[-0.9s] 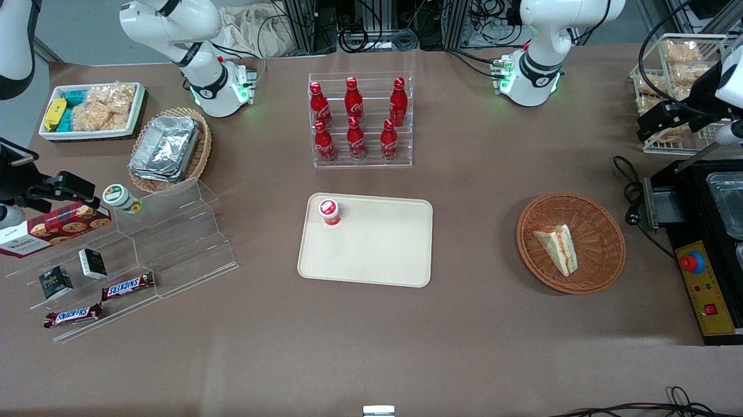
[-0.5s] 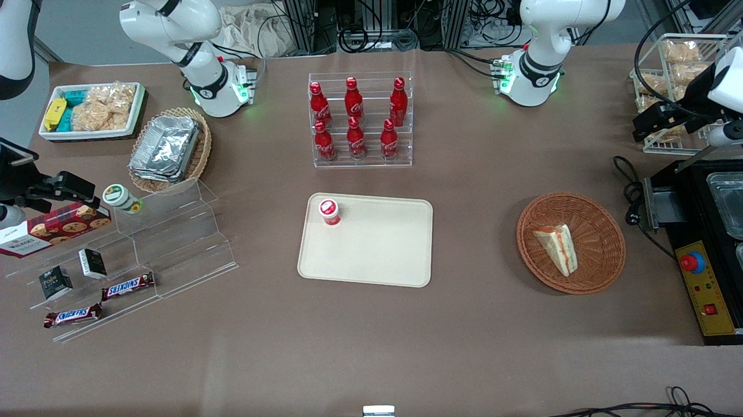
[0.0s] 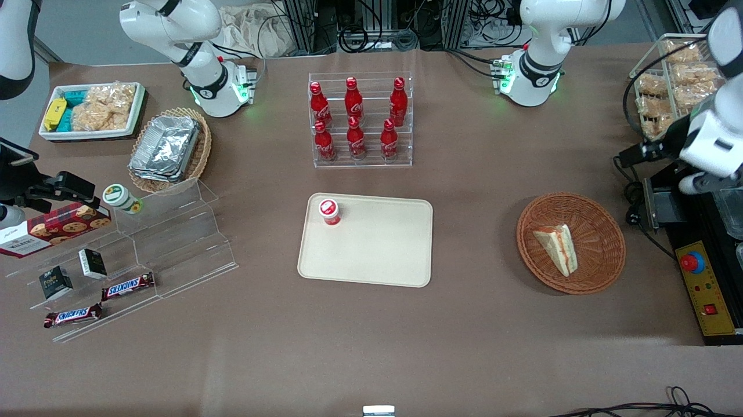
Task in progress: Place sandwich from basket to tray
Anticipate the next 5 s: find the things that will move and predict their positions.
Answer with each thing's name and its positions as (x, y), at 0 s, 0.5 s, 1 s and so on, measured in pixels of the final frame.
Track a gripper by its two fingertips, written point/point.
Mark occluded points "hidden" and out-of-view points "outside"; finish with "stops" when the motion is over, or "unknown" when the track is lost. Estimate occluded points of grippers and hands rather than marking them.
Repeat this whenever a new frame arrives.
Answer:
wrapped triangular sandwich: (558, 248) (558, 248) (558, 248) (558, 248) (563, 240) (581, 207) hidden hidden hidden hidden hidden
gripper: (626, 171)/(669, 162) (595, 231)/(630, 219) (564, 257)/(594, 244) (548, 255)/(576, 243) (561, 255)/(571, 251) (589, 223)/(597, 220) (551, 169)/(559, 166) (457, 183)/(464, 181) (411, 226)/(416, 224) (402, 232)/(408, 229) (393, 238)/(418, 223)

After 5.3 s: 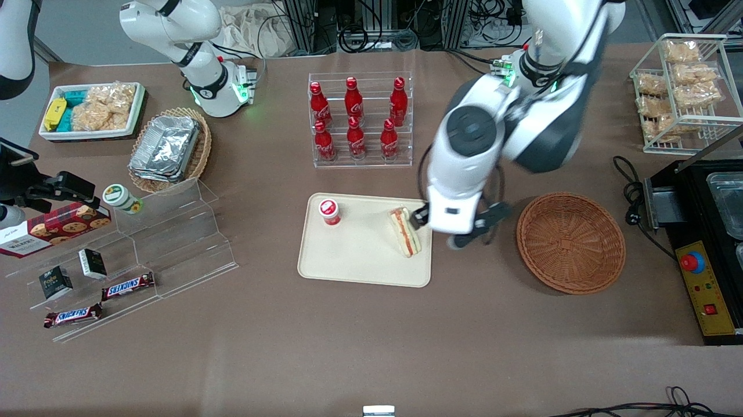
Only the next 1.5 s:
gripper: (428, 231)/(459, 208) (519, 225)/(550, 197) (596, 223)/(634, 204) (622, 196)/(664, 186)

